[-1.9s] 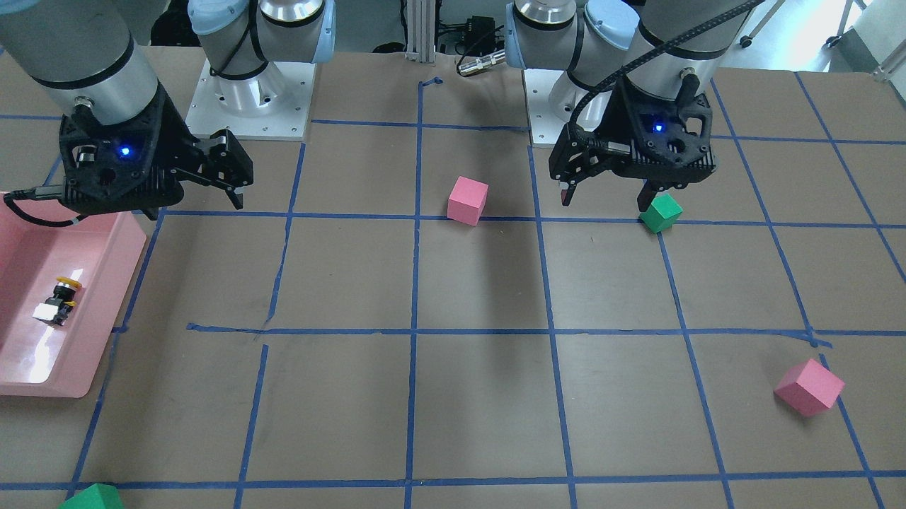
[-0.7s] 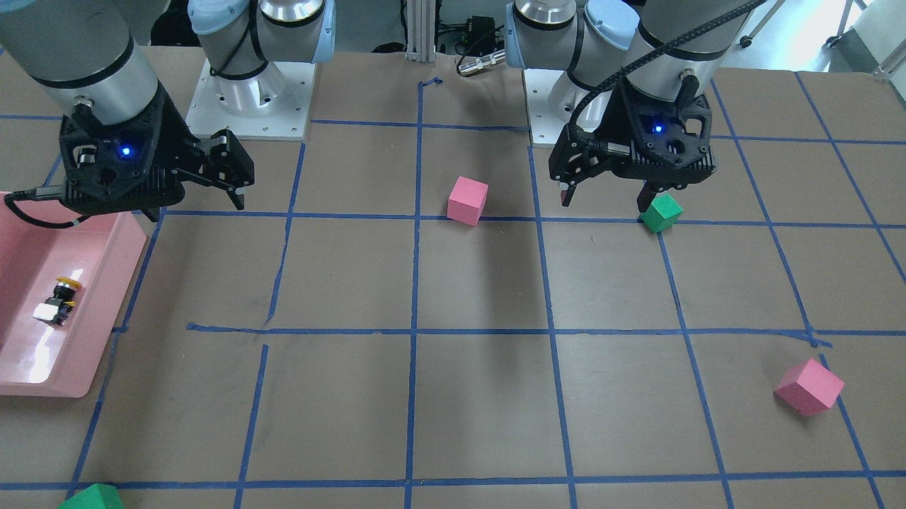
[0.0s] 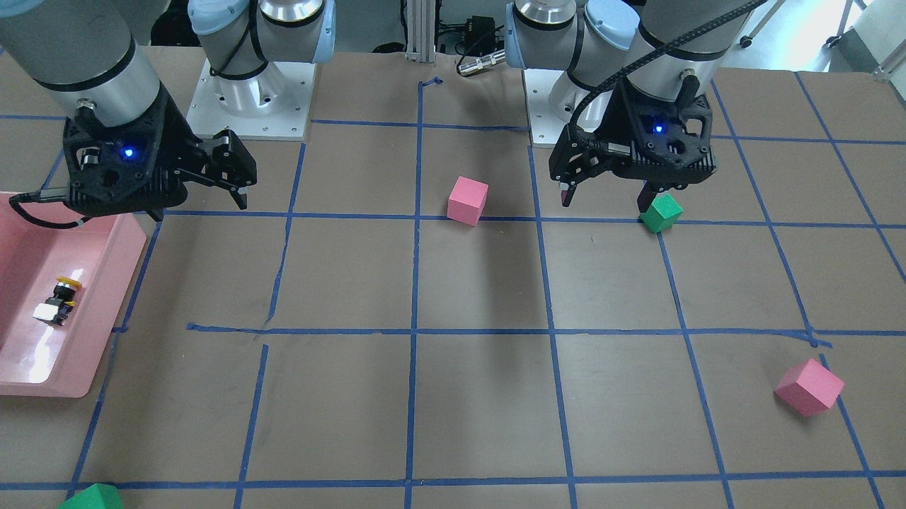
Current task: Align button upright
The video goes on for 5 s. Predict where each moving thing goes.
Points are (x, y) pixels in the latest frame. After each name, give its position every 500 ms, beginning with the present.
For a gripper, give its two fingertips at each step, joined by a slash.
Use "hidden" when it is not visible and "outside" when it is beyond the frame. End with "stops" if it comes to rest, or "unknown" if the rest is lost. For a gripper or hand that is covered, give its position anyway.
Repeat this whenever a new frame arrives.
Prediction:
robot's right gripper: (242, 203)/(165, 214) (221, 213)/(144, 222) (102, 249)/(29, 251) (37, 281)/outside (45, 291)/outside (57, 281)/outside (61, 280)/(4, 275) (69, 281)/(13, 280) (77, 283)/(24, 282) (83, 285)/(33, 284) (77, 285)/(53, 284)

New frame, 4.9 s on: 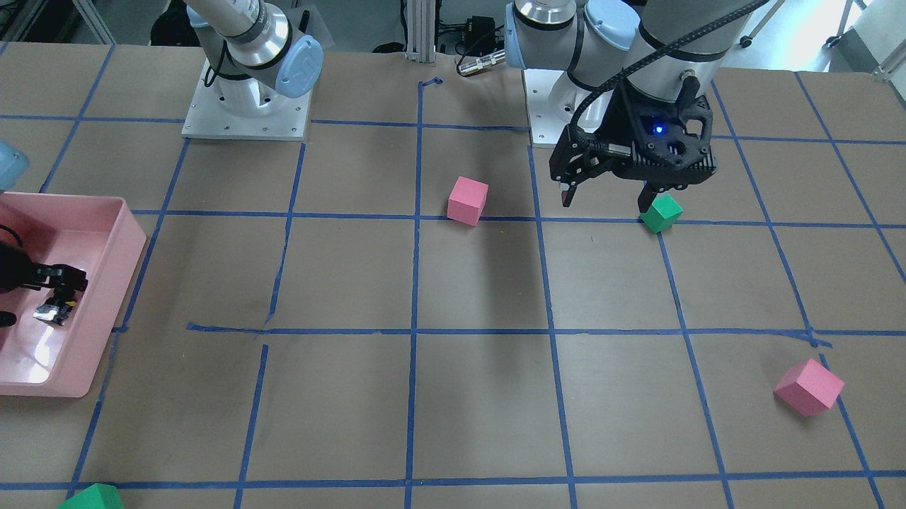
yellow-capped push button: (58, 301) (43, 308) (28, 315) (13, 322) (168, 347) (326, 373) (406, 386) (415, 389) (424, 391) stops
robot's left gripper: (638, 206)/(568, 203) (638, 206)/(568, 203) (639, 206)/(568, 203) (639, 207)/(569, 203) (640, 207)/(569, 203) (641, 207)/(570, 204) (641, 207)/(571, 204) (641, 206)/(570, 203) (641, 209)/(571, 206) (645, 217)/(573, 215) (629, 231)/(561, 230)
robot's right gripper: (80, 285)/(49, 284) (71, 285)/(48, 285) (39, 281)/(13, 280) (42, 298)/(11, 298) (193, 324)/(164, 322) (369, 355)/(345, 349) (428, 367)/(404, 365) (434, 368)/(410, 368) (440, 367)/(405, 370) (430, 335)/(375, 348) (330, 267)/(264, 280)

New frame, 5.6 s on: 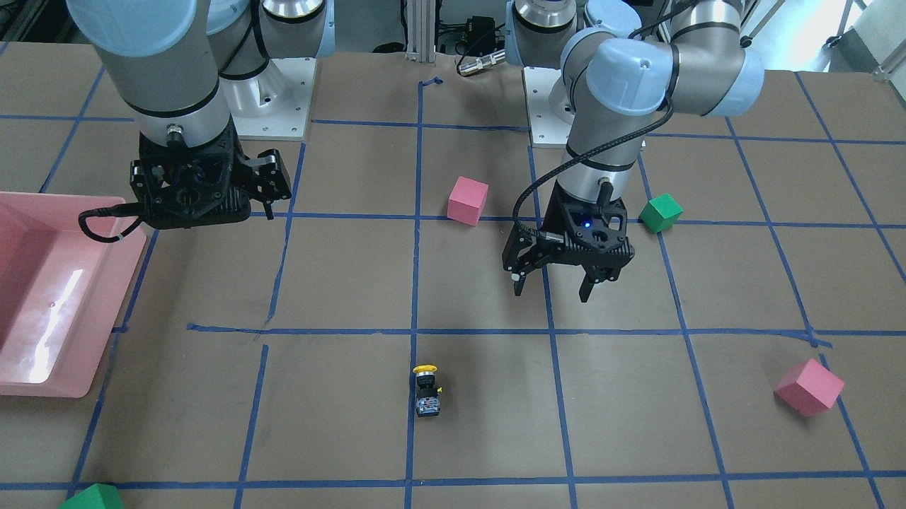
yellow-capped push button: (426, 392) (426, 392) (426, 392) (426, 392) (426, 392) (426, 392) (426, 392) (426, 391) (424, 389) (427, 377) (432, 361)
robot's left gripper: (580, 296)/(520, 292) (531, 335)/(474, 331) (495, 355)/(441, 352) (469, 367)/(417, 368) (454, 374)/(405, 376) (452, 380)/(405, 381) (448, 382)/(412, 383) (445, 377)/(412, 378) (438, 378)/(414, 378) (433, 375)/(408, 374) (441, 349)/(415, 350)
robot's right gripper: (269, 213)/(193, 220) (295, 194)/(223, 206) (278, 188)/(204, 197) (256, 188)/(181, 195) (256, 182)/(182, 189) (244, 183)/(168, 187) stops

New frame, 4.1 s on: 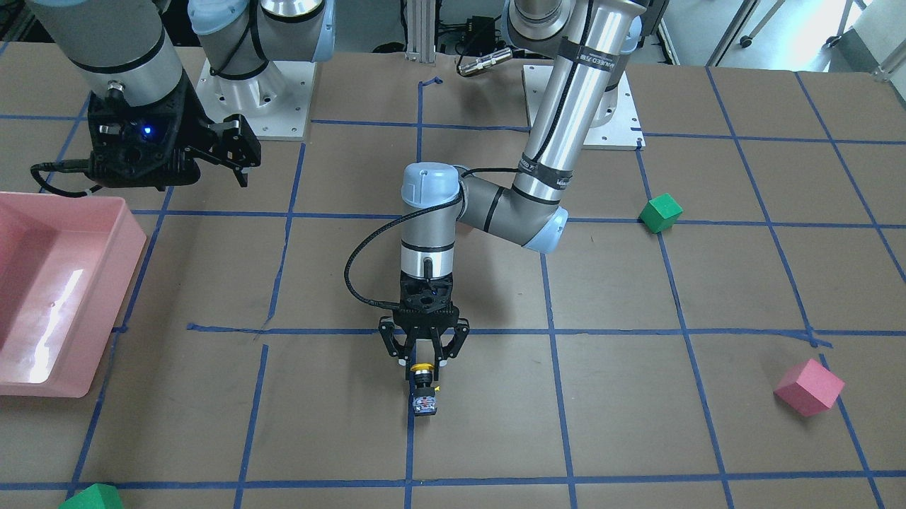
yellow-capped push button: (423, 389) (428, 373) (432, 358) (421, 344) (410, 329) stops
robot's left gripper: (437, 377)/(413, 377) (435, 372)/(409, 372) (442, 343)/(416, 345) (420, 321)/(400, 334) (411, 309)/(397, 326) (401, 302)/(388, 319) (407, 300)/(392, 321) (427, 297)/(398, 337) (486, 309)/(447, 339) (562, 299)/(507, 309) (618, 242)/(550, 244)

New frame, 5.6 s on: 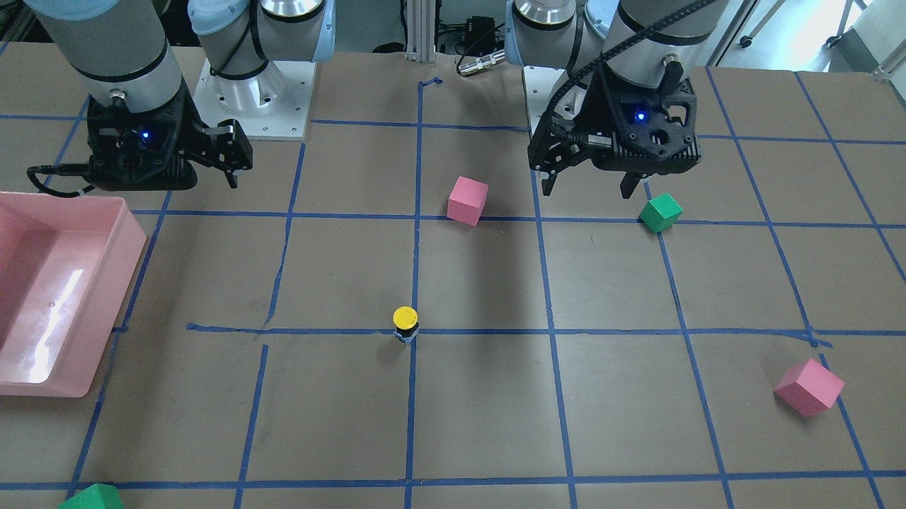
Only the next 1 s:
robot's right gripper: (232, 180)/(156, 182) (249, 168)/(173, 174) (252, 166)/(177, 173)

